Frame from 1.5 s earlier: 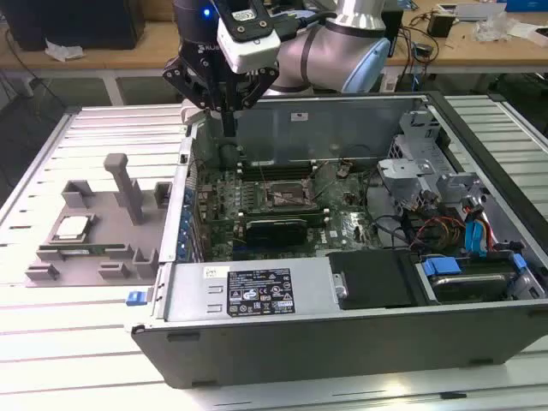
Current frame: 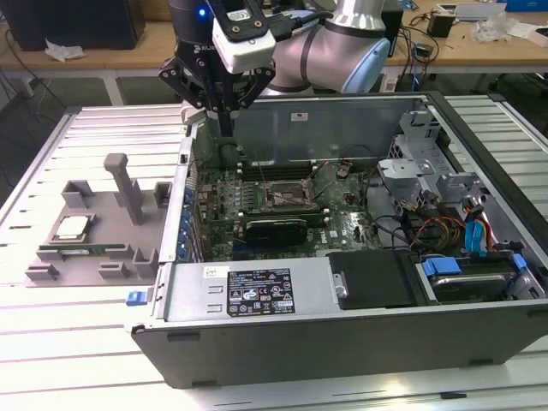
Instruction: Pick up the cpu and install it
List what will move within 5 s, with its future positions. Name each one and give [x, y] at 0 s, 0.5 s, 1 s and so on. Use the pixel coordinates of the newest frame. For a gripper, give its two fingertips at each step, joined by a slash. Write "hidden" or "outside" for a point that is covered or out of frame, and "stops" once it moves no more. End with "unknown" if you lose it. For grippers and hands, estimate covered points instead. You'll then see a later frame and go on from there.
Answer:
gripper: [229, 133]/[228, 133] [223, 134]/[223, 134] [217, 134]/[217, 134] [212, 134]/[212, 134] [203, 134]/[202, 134] [195, 134]/[195, 134] [188, 134]/[188, 134] [182, 134]/[181, 134] [169, 135]/[169, 135] [159, 135]/[159, 135] [149, 135]/[149, 135]

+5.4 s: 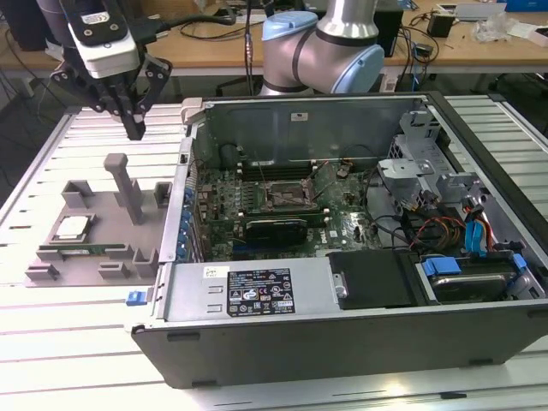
gripper: [138, 135]/[138, 135] [131, 135]/[130, 135] [122, 135]/[122, 135] [116, 136]/[115, 136] [108, 136]/[108, 136] [97, 137]/[96, 137] [89, 138]/[88, 138] [80, 140]/[79, 140] [73, 142]/[72, 142] [67, 144]/[66, 144] [62, 146]/[62, 146]

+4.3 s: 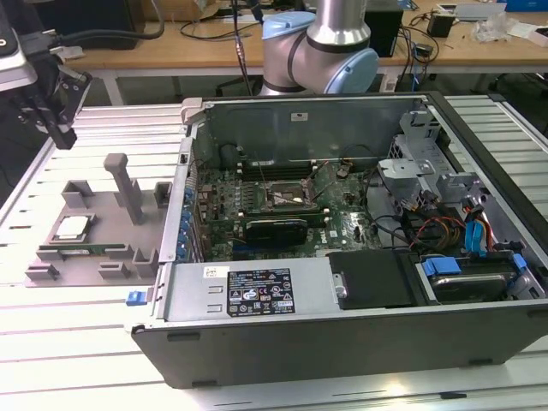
gripper: [68, 143]/[68, 143] [64, 145]/[63, 145] [60, 147]/[60, 147] [58, 150]/[57, 150] [58, 155]/[57, 155] [59, 157]/[59, 157] [60, 159]/[60, 159] [62, 161]/[61, 161] [63, 164]/[62, 164] stops

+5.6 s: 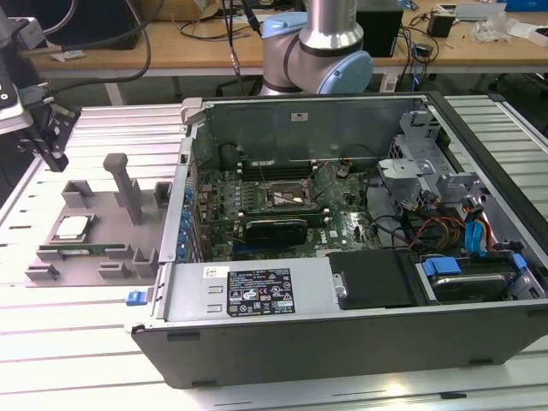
gripper: [60, 166]/[60, 166] [58, 167]/[57, 167] [57, 169]/[56, 169] [56, 172]/[56, 172] [55, 175]/[55, 175] [55, 181]/[54, 181] [56, 187]/[56, 187] [58, 192]/[58, 192] [60, 198]/[60, 198] [62, 201]/[61, 201] [63, 205]/[62, 205]

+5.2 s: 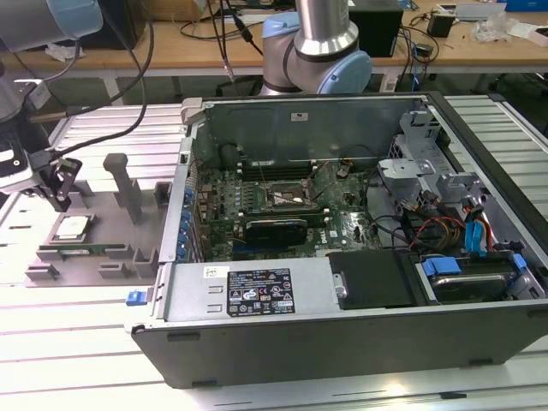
gripper: [63, 206]/[63, 206] [63, 207]/[63, 207] [64, 208]/[63, 208] [64, 210]/[64, 210] [67, 215]/[66, 215] [69, 219]/[69, 219] [70, 222]/[70, 222] [70, 223]/[70, 223] [73, 223]/[68, 223] [80, 223]/[60, 223] [86, 222]/[52, 221]

